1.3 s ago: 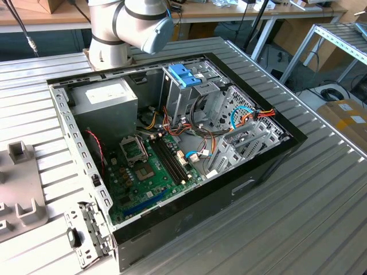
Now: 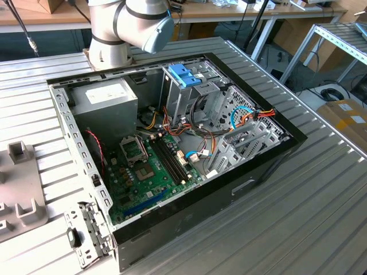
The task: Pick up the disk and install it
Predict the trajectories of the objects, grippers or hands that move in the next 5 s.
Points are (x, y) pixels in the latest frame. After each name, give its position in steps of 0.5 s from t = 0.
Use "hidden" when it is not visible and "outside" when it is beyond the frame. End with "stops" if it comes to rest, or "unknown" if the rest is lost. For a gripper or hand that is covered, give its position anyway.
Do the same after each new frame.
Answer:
hard disk in blue caddy: hidden hidden hidden hidden hidden hidden (12, 32) (15, 32) (18, 31) (21, 31) (24, 31)

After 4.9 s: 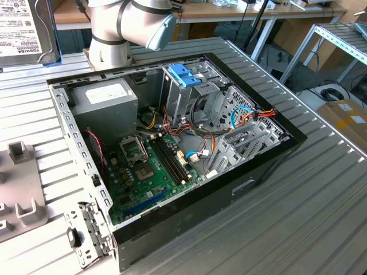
hard disk in blue caddy: (24, 31) (27, 31) (31, 30) (34, 30) (37, 30) (40, 30) (44, 29) (48, 29) (53, 29) (57, 28) (61, 28)

